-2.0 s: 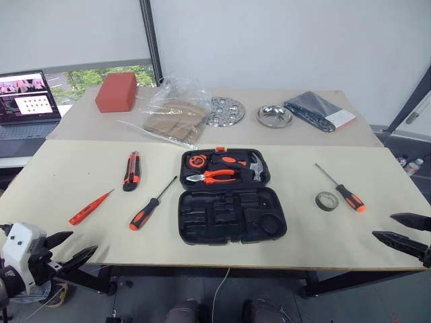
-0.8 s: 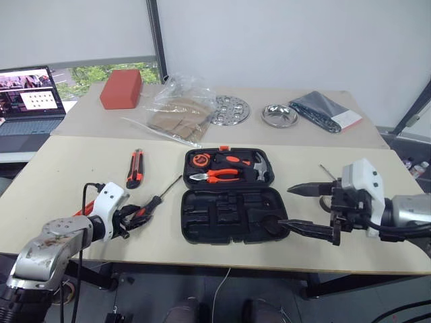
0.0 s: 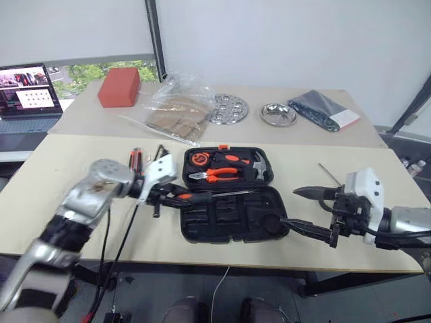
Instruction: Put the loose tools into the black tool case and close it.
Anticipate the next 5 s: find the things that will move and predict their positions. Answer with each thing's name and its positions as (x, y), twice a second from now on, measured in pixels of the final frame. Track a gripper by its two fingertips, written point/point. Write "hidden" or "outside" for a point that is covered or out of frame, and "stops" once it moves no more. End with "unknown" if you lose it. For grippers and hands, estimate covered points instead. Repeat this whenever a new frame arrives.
black and orange screwdriver: (203, 197) (218, 196) (220, 192) (220, 192) (220, 192) (222, 194) (217, 193) (213, 193) (207, 193) (215, 192) (211, 192)
black and orange screwdriver: (347, 191) (346, 190) (348, 191) (348, 191) (348, 191) (350, 192) (344, 190) (339, 186) (326, 160) (237, 194) (238, 200)
red voltage tester pen: hidden (89, 205) (92, 203) (92, 203) (92, 203) (95, 202) hidden hidden (79, 211) (87, 206) (82, 209)
orange and black utility knife: (134, 168) (132, 167) hidden hidden (135, 166) (137, 166) hidden hidden (122, 172) (129, 168) (124, 170)
roll of black tape: (330, 202) (330, 201) (331, 201) (331, 201) (331, 201) (333, 203) (328, 199) (321, 195) (315, 191) hidden hidden
black tool case: (232, 195) (232, 196) (231, 192) (231, 192) (232, 192) (233, 193) (228, 193) (224, 192) (219, 192) (226, 191) (222, 192)
left gripper: (191, 192)/(193, 204) (206, 191)/(207, 200) (215, 182)/(215, 196) (219, 184)/(218, 192) (223, 185)/(222, 188) (229, 190)/(228, 193) (213, 176)/(212, 191) (214, 184)/(208, 215) (201, 184)/(196, 215) (182, 184)/(181, 213) (187, 180)/(185, 209)
right gripper: (293, 192)/(280, 220) (294, 192)/(279, 219) (295, 193)/(280, 221) (299, 191)/(283, 218) (304, 190)/(286, 215) (315, 193)/(294, 215) (366, 201)/(341, 210) (350, 193)/(333, 200) (336, 165)/(328, 172) (248, 190)/(246, 201) (250, 192)/(249, 208)

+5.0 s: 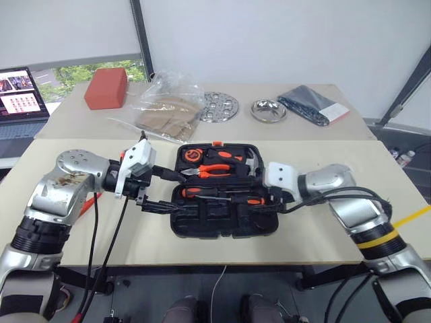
black and orange screwdriver: (211, 192) (211, 192) (208, 192) (209, 193) (205, 194) (212, 192) (213, 192) (216, 191) (218, 190) (219, 189) (215, 190)
red voltage tester pen: (82, 209) (81, 209) (78, 211) (80, 210) (73, 213) (91, 198) (200, 205) stops
orange and black utility knife: (124, 170) (124, 170) hidden (123, 170) (118, 172) (126, 168) stops
left gripper: (187, 180)/(185, 209) (187, 178)/(185, 208) (168, 179)/(172, 206) (68, 206)/(88, 224) (68, 201)/(86, 217) (92, 194)/(96, 199) (198, 199)/(197, 209) (201, 198)/(200, 205) (205, 196)/(204, 201) (206, 194)/(205, 198) (203, 196)/(201, 202)
right gripper: (250, 192)/(249, 208) (228, 192)/(228, 196) (219, 193)/(219, 197) (225, 172)/(219, 199) (229, 179)/(226, 215) (250, 184)/(243, 217) (258, 190)/(251, 221) (258, 190)/(250, 220) (259, 190)/(249, 219) (260, 190)/(248, 217) (255, 187)/(243, 215)

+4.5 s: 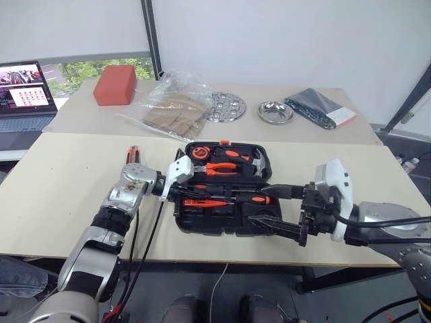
orange and black utility knife: (131, 166) (129, 168) (127, 170) (133, 168) (132, 168) (133, 166) (169, 190) (211, 223) (216, 223) (218, 222) (221, 223)
left gripper: (206, 194)/(205, 198) (203, 196)/(201, 202) (199, 198)/(198, 205) (93, 211)/(116, 219) (135, 170)/(141, 172) (131, 168)/(141, 170) (163, 188)/(168, 197) (203, 215)/(201, 232) (206, 203)/(203, 223) (208, 216)/(206, 224) (213, 203)/(209, 212)
right gripper: (260, 190)/(248, 217) (255, 187)/(243, 215) (250, 184)/(239, 213) (231, 187)/(227, 217) (228, 187)/(223, 218) (236, 186)/(230, 218) (247, 195)/(239, 227) (258, 206)/(249, 238) (260, 203)/(248, 234) (260, 202)/(247, 231) (290, 212)/(275, 237)

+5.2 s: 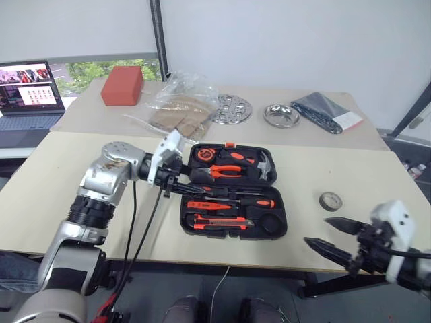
black and orange screwdriver: (222, 192) (218, 192) (216, 192) (216, 192) (216, 192) (215, 195) (212, 204) (210, 212) (209, 215) (210, 215) (212, 207)
black and orange screwdriver: (246, 202) (243, 201) (240, 201) (241, 201) (241, 201) (241, 204) (239, 213) (238, 222) (237, 226) (238, 227) (240, 218)
red voltage tester pen: (210, 205) (207, 205) (205, 205) (205, 205) (205, 205) (204, 209) (201, 218) (197, 228) (196, 232) (196, 232) (200, 223)
orange and black utility knife: (221, 223) (218, 222) (216, 222) (216, 222) (216, 223) (215, 227) (212, 238) (209, 248) (208, 253) (208, 252) (212, 243)
roll of black tape: (331, 201) (326, 199) (319, 199) (297, 208) (275, 217) (266, 225) (265, 237) (263, 249) (263, 254) (264, 254) (266, 244)
black tool case: (233, 192) (230, 192) (228, 191) (228, 191) (228, 191) (227, 195) (224, 204) (222, 212) (221, 216) (222, 216) (225, 206)
left gripper: (215, 180)/(206, 192) (222, 179)/(215, 202) (225, 178)/(220, 209) (224, 184)/(218, 216) (223, 190)/(216, 223) (214, 197)/(208, 227) (194, 210)/(190, 229) (174, 222)/(172, 231) (170, 215)/(168, 220) (180, 186)/(179, 189) (185, 168)/(185, 171)
right gripper: (324, 219)/(304, 238) (338, 204)/(316, 221) (331, 193)/(310, 206) (303, 203)/(289, 215) (275, 212)/(268, 225) (265, 218)/(258, 233) (270, 223)/(266, 235) (275, 229)/(274, 237) (275, 220)/(275, 226) (268, 192)/(268, 197) (267, 172)/(268, 176)

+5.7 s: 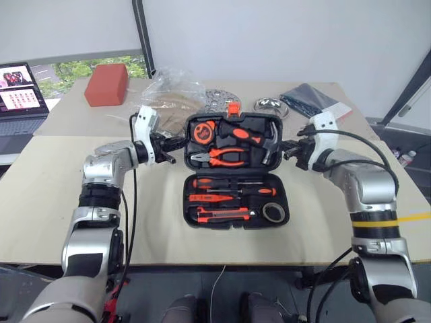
black tool case: (236, 172) (238, 184) (240, 201) (238, 207) (250, 208) (255, 210) stops
left gripper: (189, 139)/(188, 143) (166, 155)/(170, 162) (136, 176)/(146, 186) (183, 172)/(184, 176) (200, 198)/(198, 201) (230, 193)/(228, 196) (243, 205)/(242, 208) (245, 206)/(244, 209) (248, 206)/(247, 209) stops
right gripper: (279, 143)/(280, 147) (288, 187)/(287, 193) (296, 239)/(292, 248) (273, 249)/(272, 253) (286, 223)/(286, 226) (291, 220)/(291, 223) (282, 233)/(282, 236) (287, 234)/(287, 237) (288, 229)/(288, 232) (285, 222)/(285, 225) (283, 224)/(283, 227)

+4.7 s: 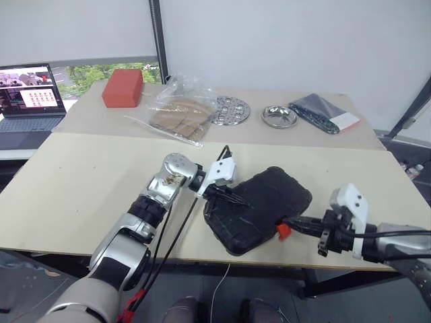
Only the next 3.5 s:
black tool case: (258, 211) (259, 211) (257, 210) (251, 205) (246, 202) stops
left gripper: (249, 203)/(248, 205) (250, 203)/(249, 206) (250, 202)/(249, 205) (251, 198)/(250, 202) (250, 197)/(249, 201) (216, 187)/(216, 198) (181, 177)/(183, 195) (161, 171)/(163, 193)
right gripper: (282, 219)/(282, 221) (284, 231)/(284, 234) (284, 241)/(284, 244) (279, 224)/(278, 228) (274, 217)/(274, 221) (300, 210)/(296, 222) (325, 202)/(317, 224) (341, 198)/(330, 225)

